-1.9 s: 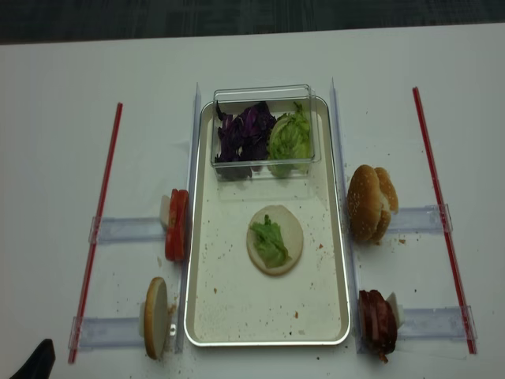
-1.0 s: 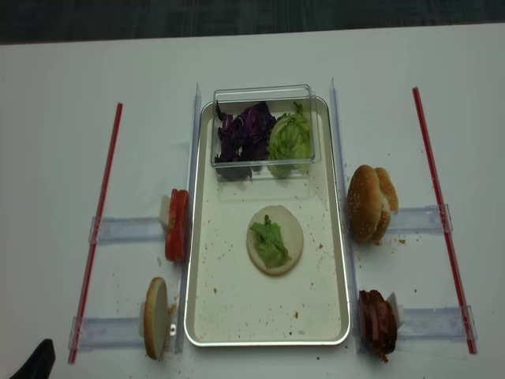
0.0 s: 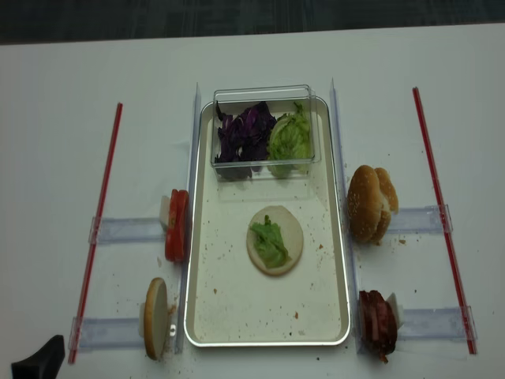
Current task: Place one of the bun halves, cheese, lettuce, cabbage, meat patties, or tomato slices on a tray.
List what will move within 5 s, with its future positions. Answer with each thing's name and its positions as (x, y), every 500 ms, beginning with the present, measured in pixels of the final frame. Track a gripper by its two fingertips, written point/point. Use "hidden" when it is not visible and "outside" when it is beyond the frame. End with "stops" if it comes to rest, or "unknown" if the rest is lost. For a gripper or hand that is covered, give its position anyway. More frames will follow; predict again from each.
black robot gripper: (0, 338)/(60, 336) (14, 377)/(77, 371) (16, 377)/(77, 377) (15, 377)/(71, 366) (38, 279)/(97, 276) (56, 219)/(114, 218) (91, 212)/(148, 213) (132, 213)/(187, 216) (162, 218)/(207, 222) (172, 228)/(201, 231) (173, 229)/(200, 234)

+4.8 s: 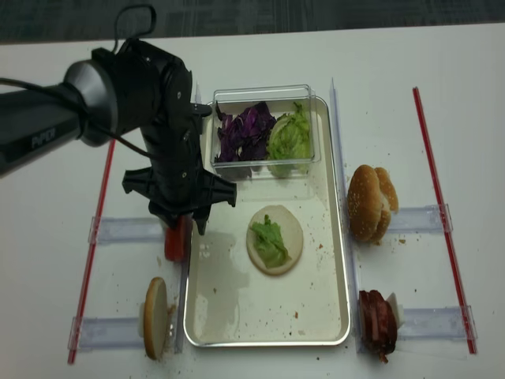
red tomato slice: (181, 226) (180, 226) (180, 226) (179, 221) (185, 212) (240, 206) (286, 200) (286, 214) (283, 234) (279, 236) (276, 237)
black robot gripper: (174, 230)/(202, 235) (173, 229)/(195, 234) (176, 228)/(189, 231) (178, 222)/(184, 222) (183, 214)/(189, 215) (238, 210)/(244, 206) (284, 206)/(290, 198) (286, 219)/(291, 211) (283, 236)/(288, 228) (271, 239)/(292, 233) (259, 241)/(293, 238)

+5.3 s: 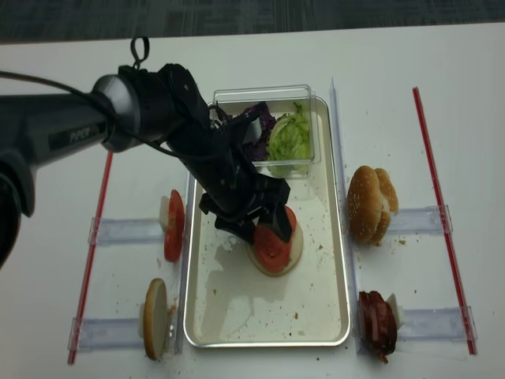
black robot gripper: (254, 244)/(288, 242) (246, 239)/(281, 235) (245, 210)/(281, 208) (245, 175)/(283, 175) (189, 180)/(230, 191) (147, 183)/(191, 195) (89, 173)/(136, 176) (45, 204)/(92, 199) (27, 265)/(74, 255) (9, 327)/(55, 310) (0, 371)/(45, 366)

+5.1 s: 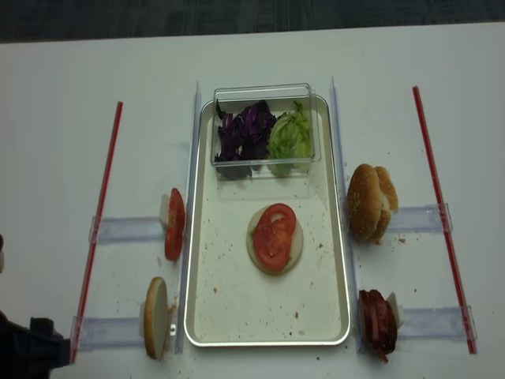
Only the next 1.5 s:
black robot gripper: (0, 377)/(44, 377) (0, 364)/(37, 363) (0, 338)/(28, 336) (0, 336)/(30, 335)

